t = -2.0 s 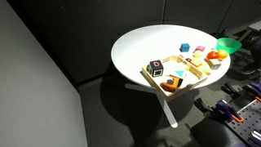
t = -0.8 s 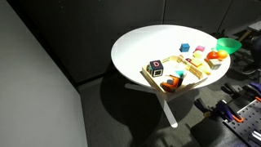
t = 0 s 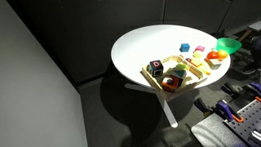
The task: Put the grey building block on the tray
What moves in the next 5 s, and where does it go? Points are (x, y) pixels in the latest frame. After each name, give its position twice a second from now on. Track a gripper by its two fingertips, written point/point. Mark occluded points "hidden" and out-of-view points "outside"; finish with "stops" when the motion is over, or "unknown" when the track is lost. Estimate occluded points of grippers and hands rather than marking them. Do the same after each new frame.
gripper: outside/(231, 1) (238, 5)/(221, 8) (228, 9)/(213, 11) (227, 9)/(212, 12) (226, 14)/(212, 16) (226, 23)/(211, 26) (225, 32)/(210, 35) (222, 40)/(208, 43) (219, 47)/(205, 50) (222, 53)/(208, 54) (223, 55)/(208, 56)

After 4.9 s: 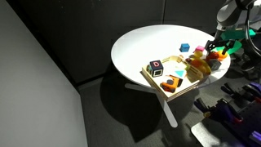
grey building block: (215, 64) (215, 64) (215, 64) (215, 64) (214, 63) (211, 58) (207, 53) (201, 54) (197, 56) (190, 55) (183, 55)
gripper: (223, 54)/(208, 55) (222, 57)/(208, 59) (222, 60)/(208, 61) (220, 62)/(209, 63) (219, 62)/(212, 63) (219, 55)/(211, 56) (211, 50)/(204, 52) (205, 50)/(198, 53) (201, 52)/(194, 55) (195, 51)/(188, 54) (188, 50)/(181, 53)

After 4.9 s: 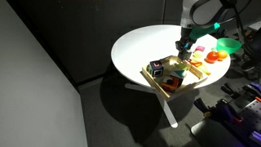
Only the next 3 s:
grey building block: (184, 54) (176, 61) stops
gripper: (189, 50)/(182, 53) (187, 48)/(177, 53) (191, 47)/(180, 53) (198, 47)/(185, 51) (208, 42)/(194, 46) (217, 35)/(203, 39) (223, 30)/(208, 35)

